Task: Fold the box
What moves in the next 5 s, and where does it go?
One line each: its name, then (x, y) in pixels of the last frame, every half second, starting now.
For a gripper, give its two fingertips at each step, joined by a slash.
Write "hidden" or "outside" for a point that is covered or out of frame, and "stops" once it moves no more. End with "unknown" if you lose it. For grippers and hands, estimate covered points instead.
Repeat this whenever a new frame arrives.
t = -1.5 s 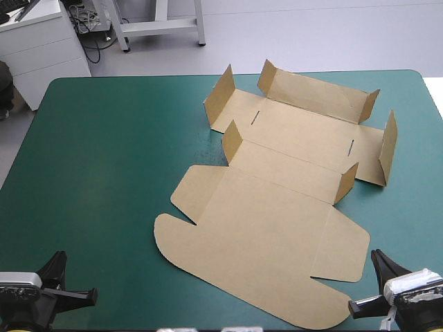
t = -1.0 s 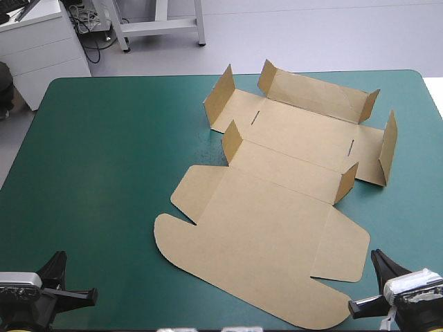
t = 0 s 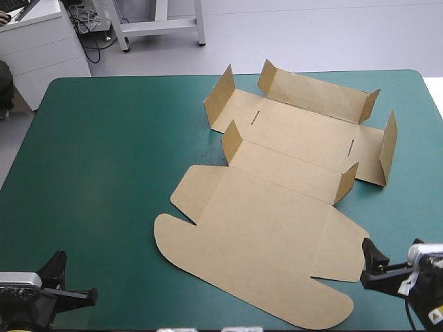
brown cardboard box: (276, 193) (276, 193) (276, 193) (276, 193) (276, 192) (274, 198) (263, 202) (253, 205) (244, 208) (237, 210) (237, 210)
right gripper: (366, 239)/(417, 239) (353, 215)/(394, 219) (339, 192)/(371, 199) (334, 182)/(357, 189) (342, 184)/(350, 186) (333, 169)/(337, 168) (298, 151)/(301, 149) (270, 145)/(273, 141) (249, 144)/(252, 137) (239, 138)/(247, 129) (259, 124)/(279, 117)

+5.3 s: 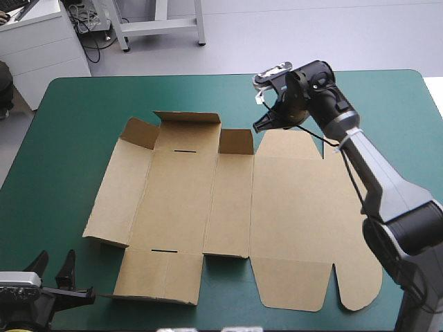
brown cardboard box: (237, 210) (237, 210) (237, 210) (237, 210) (237, 210) (237, 210) (238, 210) (237, 207) (236, 202) (225, 222) (241, 223)
left gripper: (45, 251)/(73, 250) (13, 227)/(54, 226) (25, 199)/(63, 195) (54, 181)/(80, 175) (82, 192)/(97, 188) (102, 207)/(111, 204) (116, 212)/(121, 211) (124, 201)/(127, 201) (126, 178)/(130, 178) (159, 148)/(162, 150) (200, 138)/(201, 141)
right gripper: (269, 127)/(293, 121) (315, 161)/(347, 155) (348, 200)/(385, 193) (368, 229)/(410, 222) (371, 234)/(415, 226) (370, 232)/(415, 225) (370, 232)/(415, 225) (372, 238)/(416, 231) (374, 249)/(417, 242) (372, 259)/(415, 253) (370, 261)/(413, 254)

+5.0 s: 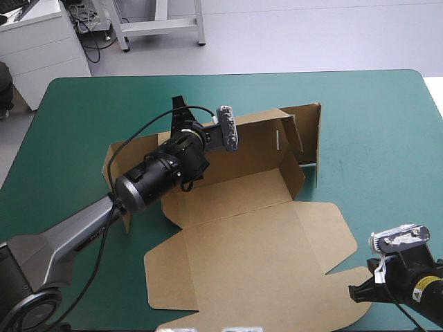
brown cardboard box: (242, 223) (249, 225) (256, 228) (264, 230) (264, 230) (264, 230) (264, 230) (264, 230) (258, 231) (252, 233) (250, 233)
left gripper: (202, 138)/(204, 140) (210, 141)/(211, 144) (219, 144)/(219, 147) (227, 147)/(227, 151) stops
right gripper: (370, 261)/(413, 255) (368, 261)/(411, 255) (366, 261)/(409, 255) (364, 261)/(407, 255) (364, 223)/(405, 220) (359, 149)/(394, 147) (356, 132)/(387, 131) (356, 134)/(383, 132) (357, 143)/(382, 141) (357, 159)/(383, 157) (353, 185)/(380, 184)

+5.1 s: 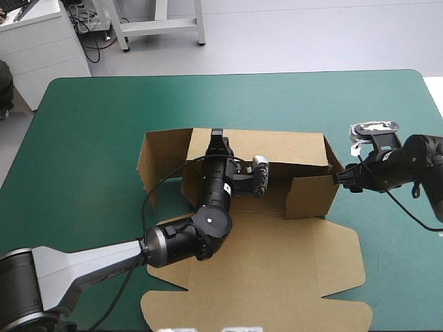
brown cardboard box: (250, 233) (249, 233) (248, 233) (248, 233) (248, 232) (247, 231) (246, 226) (245, 213) (245, 200) stops
left gripper: (224, 145)/(224, 149) (224, 145)/(224, 149) (224, 145)/(224, 149) (224, 145)/(224, 149) (223, 144)/(223, 148) (221, 142)/(221, 146) (221, 142)/(221, 148) (223, 147)/(223, 158) (225, 152)/(225, 168) (195, 135)/(207, 170) (108, 132)/(116, 146)
right gripper: (352, 191)/(379, 190) (335, 208)/(354, 200) (326, 215)/(345, 206) (315, 213)/(337, 207) (302, 209)/(327, 202) (306, 199)/(319, 196) (307, 187)/(312, 185) (301, 168)/(306, 167) (295, 149)/(300, 148) stops

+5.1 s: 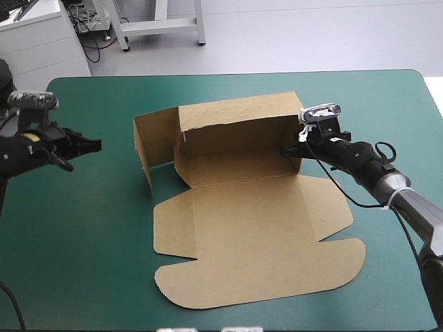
brown cardboard box: (245, 200) (235, 217) (246, 224) (257, 230) (258, 228) (259, 226) (260, 224) (260, 224) (259, 224) (259, 225) (255, 223)
left gripper: (77, 134)/(82, 136) (71, 164)/(75, 167) stops
right gripper: (296, 147)/(300, 146) (283, 149)/(288, 147) (298, 155)/(303, 155) (313, 162)/(318, 162) (308, 154)/(320, 153) (303, 145)/(321, 143) (300, 134)/(325, 131) (309, 120)/(335, 117) (307, 134)/(325, 131) (305, 147)/(316, 146) (302, 157)/(307, 156)

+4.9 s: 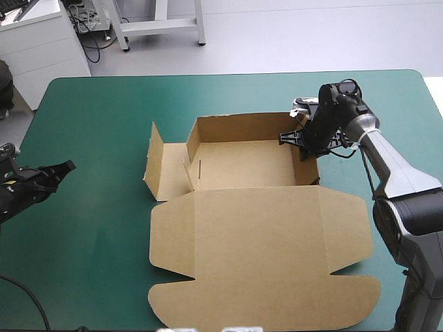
brown cardboard box: (258, 225) (240, 212) (234, 203) (232, 200) (236, 200) (248, 199) (258, 199) (255, 200) (252, 200) stops
left gripper: (71, 162)/(74, 166) (70, 162)/(73, 166) (72, 163)/(76, 168) (86, 172)/(88, 177) (112, 171)/(114, 176) (143, 159)/(145, 163) (172, 147)/(172, 151) (177, 144)/(178, 149) (181, 142)/(182, 147) (175, 142)/(178, 146) (169, 143)/(173, 145)
right gripper: (303, 159)/(308, 158) (296, 144)/(301, 143) (298, 132)/(303, 131) (300, 128)/(305, 127) (301, 127)/(306, 125) (304, 125)/(309, 123) (307, 123)/(311, 122) (301, 122)/(306, 121) (296, 122)/(301, 120) stops

